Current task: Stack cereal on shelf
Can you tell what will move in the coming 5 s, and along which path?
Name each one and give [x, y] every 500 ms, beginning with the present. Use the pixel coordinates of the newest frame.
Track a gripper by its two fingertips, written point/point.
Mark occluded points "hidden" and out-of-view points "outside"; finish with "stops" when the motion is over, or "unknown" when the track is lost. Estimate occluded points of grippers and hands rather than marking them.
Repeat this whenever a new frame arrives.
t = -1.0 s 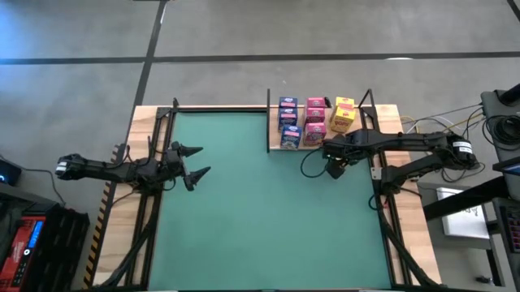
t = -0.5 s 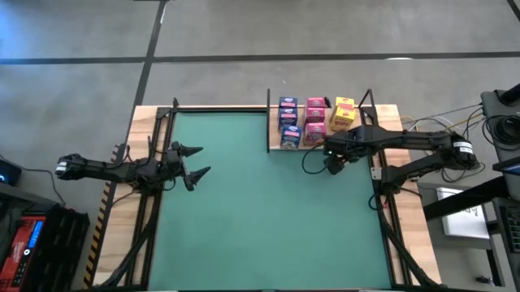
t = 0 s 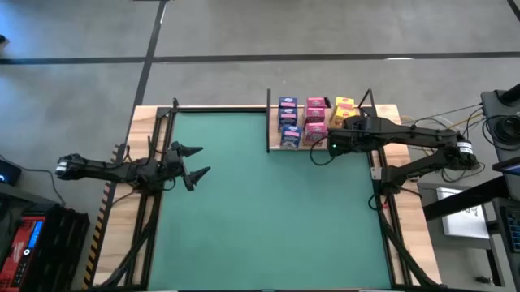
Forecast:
robot's right gripper: [342, 145]/[358, 141] [344, 139]/[360, 136] [341, 136]/[357, 135] [339, 136]/[355, 135] [338, 136]/[355, 134] [337, 136]/[356, 134] [335, 135]/[355, 134] [336, 155]/[357, 154] [322, 171]/[342, 174] [308, 179]/[326, 184] [274, 180]/[282, 171]

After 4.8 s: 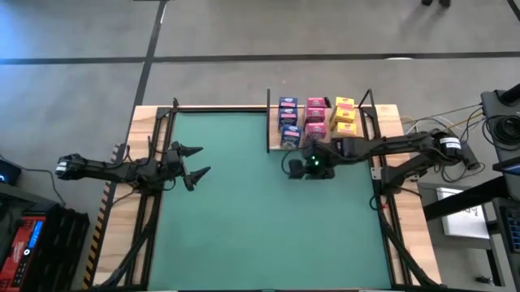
robot's right gripper: [291, 178]/[306, 180] [270, 201]/[266, 178] [279, 199]/[275, 175] [300, 195]/[295, 173] [317, 193]/[312, 171] [327, 191]/[321, 170] [336, 187]/[332, 164] [330, 191]/[326, 169] [326, 195]/[321, 174] stops

